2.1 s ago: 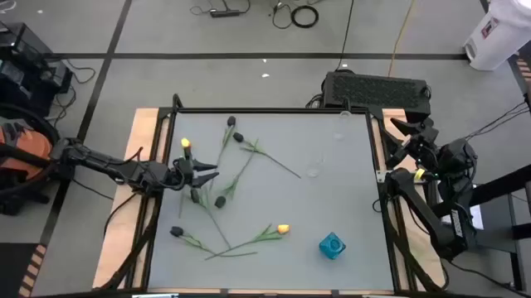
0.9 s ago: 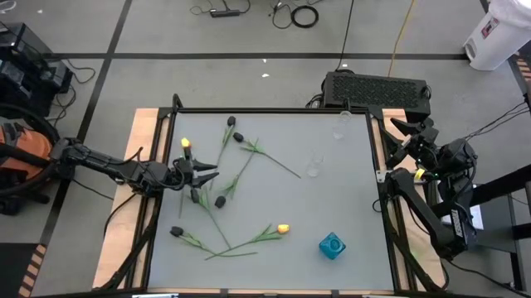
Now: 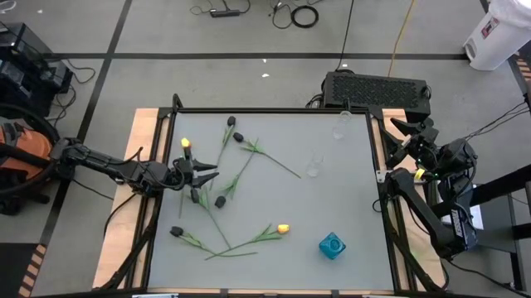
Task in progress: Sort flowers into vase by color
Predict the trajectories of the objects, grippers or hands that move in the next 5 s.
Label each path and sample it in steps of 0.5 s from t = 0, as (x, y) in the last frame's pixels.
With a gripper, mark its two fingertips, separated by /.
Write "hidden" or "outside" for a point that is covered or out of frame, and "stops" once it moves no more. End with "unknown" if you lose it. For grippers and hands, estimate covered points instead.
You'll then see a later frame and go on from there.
robot's left gripper: (218, 167)/(219, 174) (218, 167)/(219, 174) (218, 167)/(219, 174) (218, 167)/(219, 174) (218, 167)/(219, 174) (218, 167)/(219, 173) (211, 144)/(213, 147) (204, 133)/(204, 134) (198, 109)/(198, 110) (222, 98)/(226, 100) (225, 127)/(230, 128)

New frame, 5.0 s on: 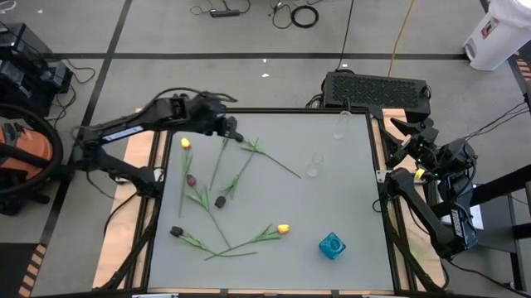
robot's left gripper: (225, 127)/(230, 128) (220, 145)/(225, 146) (223, 146)/(228, 148) (222, 146)/(227, 149) (224, 140)/(229, 142) (223, 137)/(228, 138) (220, 146)/(225, 148) (223, 146)/(228, 148) (225, 147)/(226, 147) (224, 148)/(224, 148) (219, 137)/(219, 137)

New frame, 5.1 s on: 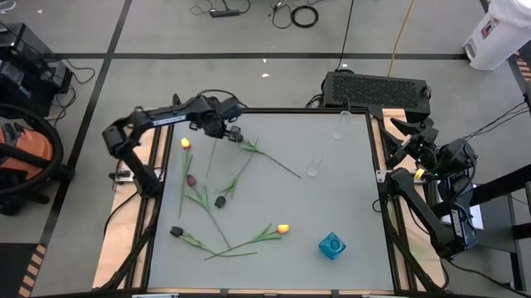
black tulip: (216, 139) (229, 116) (242, 93) (263, 101) (285, 104) (286, 102) (287, 100) (291, 105) (295, 111) (296, 118) (298, 126)
robot's left gripper: (218, 133)/(218, 133) (217, 111)/(217, 111) (244, 101)/(244, 102) (267, 112)/(267, 112) (287, 112)/(287, 113) (289, 107)/(289, 108) (289, 107)/(289, 107) (290, 112)/(290, 112) (297, 120)/(297, 120) (298, 126)/(298, 126) (300, 136)/(300, 136)
robot's right gripper: (380, 129)/(389, 119) (380, 128)/(390, 119) (382, 127)/(391, 118) (379, 124)/(387, 116) (368, 119)/(372, 109) (351, 110)/(353, 99) (319, 113)/(317, 101) (304, 114)/(302, 101) (303, 114)/(301, 102) (300, 127)/(296, 114) (299, 133)/(295, 120)

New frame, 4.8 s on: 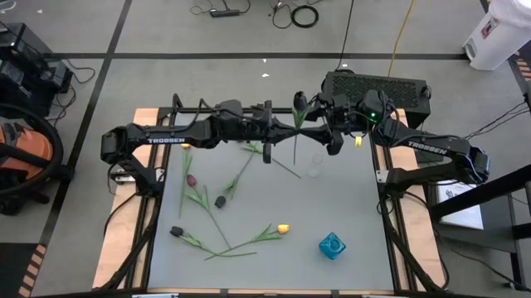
black tulip: (298, 123) (299, 129) (300, 129) (299, 127) (315, 114) (342, 95) (363, 78) (356, 72) (350, 73) (345, 82) (340, 95)
robot's left gripper: (299, 132)/(299, 132) (300, 137)/(300, 137) (300, 137)/(300, 137) (300, 132)/(300, 135) (290, 119)/(291, 125) (275, 107)/(277, 112) stops
robot's right gripper: (299, 130)/(296, 117) (299, 138)/(294, 125) (297, 133)/(296, 129) (297, 130)/(297, 130) (309, 118)/(309, 118) (346, 92)/(346, 92) (359, 74)/(359, 74) (354, 67)/(354, 67) (346, 70)/(346, 70) (345, 77)/(346, 77) (344, 79)/(348, 76)

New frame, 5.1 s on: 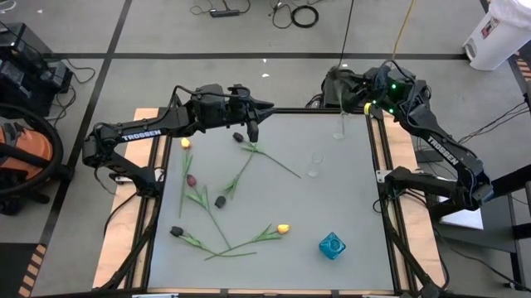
robot's left gripper: (274, 104)/(276, 109) (273, 105)/(276, 108) (260, 130)/(264, 132) (240, 166)/(244, 168) (227, 182)/(232, 183) (229, 189)/(234, 192) (229, 178)/(238, 183) (232, 178)/(240, 183) (232, 178)/(240, 183) (230, 181)/(236, 185) (234, 185)/(236, 186)
robot's right gripper: (343, 80)/(349, 76) (351, 90)/(361, 82) (361, 94)/(370, 84) (359, 97)/(367, 87) (357, 100)/(365, 89) (356, 103)/(364, 92) stops

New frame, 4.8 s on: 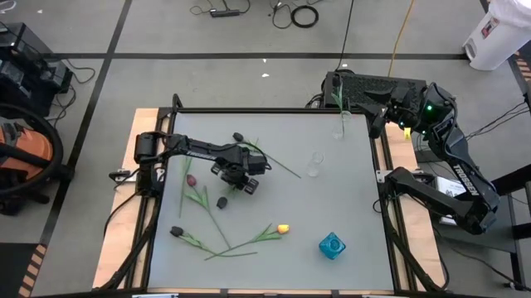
black tulip: (238, 178) (241, 180) (258, 164) (275, 148) (293, 132) (300, 122) (306, 112) (308, 122) (309, 132) stops
robot's left gripper: (232, 184)/(237, 187) (235, 187)/(236, 187) (238, 184)/(238, 184) (264, 163)/(264, 163) (293, 142)/(293, 142) (300, 125)/(300, 125) (306, 121)/(306, 122) (309, 119)/(309, 119) (309, 138)/(310, 138) (305, 140)/(305, 140) (311, 151)/(311, 151)
robot's right gripper: (356, 104)/(363, 93) (356, 104)/(363, 93) (356, 104)/(363, 92) (362, 104)/(370, 90) (368, 104)/(376, 88) (353, 113)/(356, 96) (325, 123)/(325, 108) (319, 120)/(319, 105) (327, 124)/(327, 107) (323, 134)/(322, 118) (315, 137)/(313, 122)

